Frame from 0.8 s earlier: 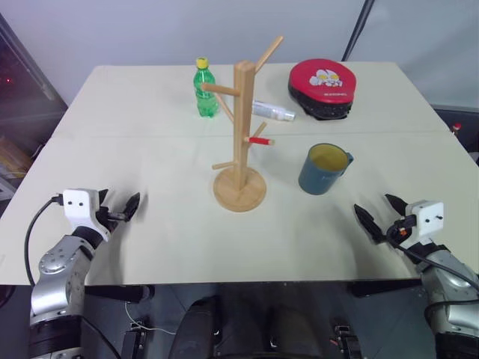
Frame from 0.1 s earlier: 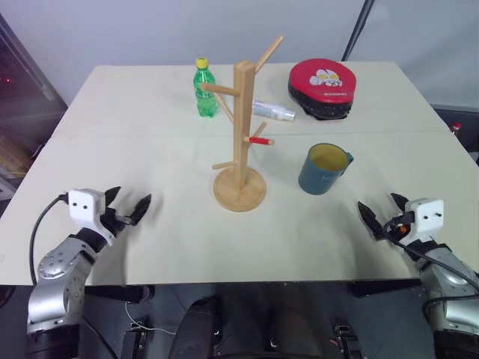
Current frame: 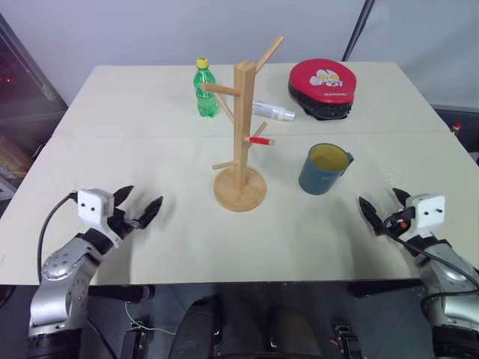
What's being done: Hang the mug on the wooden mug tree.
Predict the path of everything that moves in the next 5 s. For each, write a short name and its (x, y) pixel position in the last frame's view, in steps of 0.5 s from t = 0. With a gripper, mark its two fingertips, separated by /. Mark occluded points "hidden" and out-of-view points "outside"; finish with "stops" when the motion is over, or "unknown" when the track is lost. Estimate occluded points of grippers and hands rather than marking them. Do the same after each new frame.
blue mug with yellow interior: (324, 168) (324, 168) (324, 168) (322, 168) (314, 168) (298, 174) (283, 181) (269, 178) (258, 171) stops
left gripper: (134, 185)/(162, 196) (186, 194)/(208, 217) (199, 197)/(219, 223) (201, 198)/(221, 225) (202, 195)/(222, 223) (196, 185)/(216, 213) (190, 175)/(211, 202) (186, 166)/(208, 194) (186, 158)/(207, 188) (190, 153)/(211, 185) (183, 154)/(205, 182)
right gripper: (359, 196)/(392, 188) (355, 177)/(388, 167) (345, 168)/(376, 156) (335, 163)/(364, 151) (324, 162)/(349, 149) (311, 159)/(326, 149) (297, 156)/(303, 148) (284, 149)/(285, 142) (270, 140)/(272, 134) (262, 143)/(265, 130) (287, 147)/(300, 125)

